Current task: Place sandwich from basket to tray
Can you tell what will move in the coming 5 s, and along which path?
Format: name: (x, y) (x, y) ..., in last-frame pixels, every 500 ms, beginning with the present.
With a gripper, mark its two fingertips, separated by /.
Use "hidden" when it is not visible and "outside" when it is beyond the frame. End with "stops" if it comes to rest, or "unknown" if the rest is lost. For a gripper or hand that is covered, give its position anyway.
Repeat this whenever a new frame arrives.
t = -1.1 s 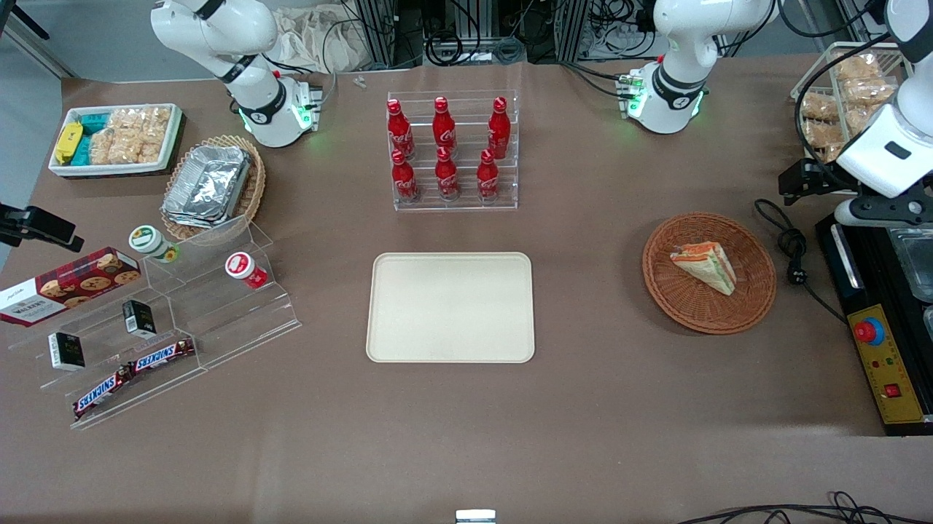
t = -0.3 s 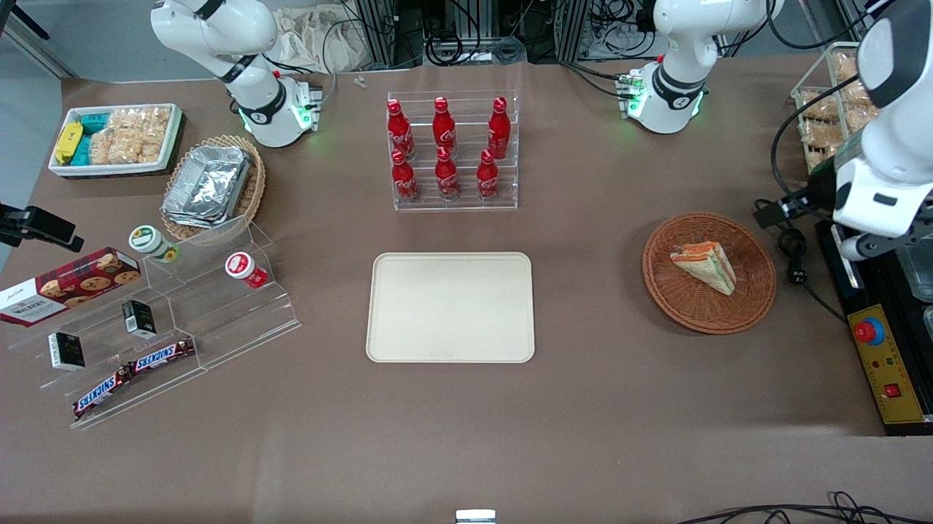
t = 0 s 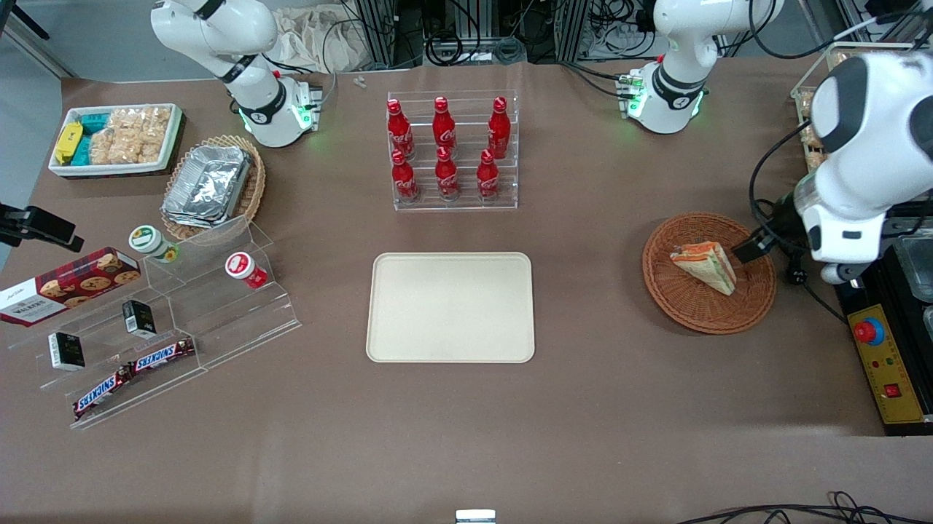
wrapped triangular sandwich: (707, 265) (707, 265) (707, 265) (707, 265) (707, 265) (711, 265) (723, 265) (648, 283) (573, 301) (530, 311) (519, 314)
gripper: (745, 261)/(779, 229) (710, 284)/(729, 249) (715, 278)/(733, 244) (725, 275)/(741, 239) (714, 283)/(726, 248) (716, 276)/(722, 260) (744, 272)/(747, 264) (704, 278)/(712, 271) (569, 297)/(578, 296) (511, 314)/(519, 313) (499, 318)/(512, 317)

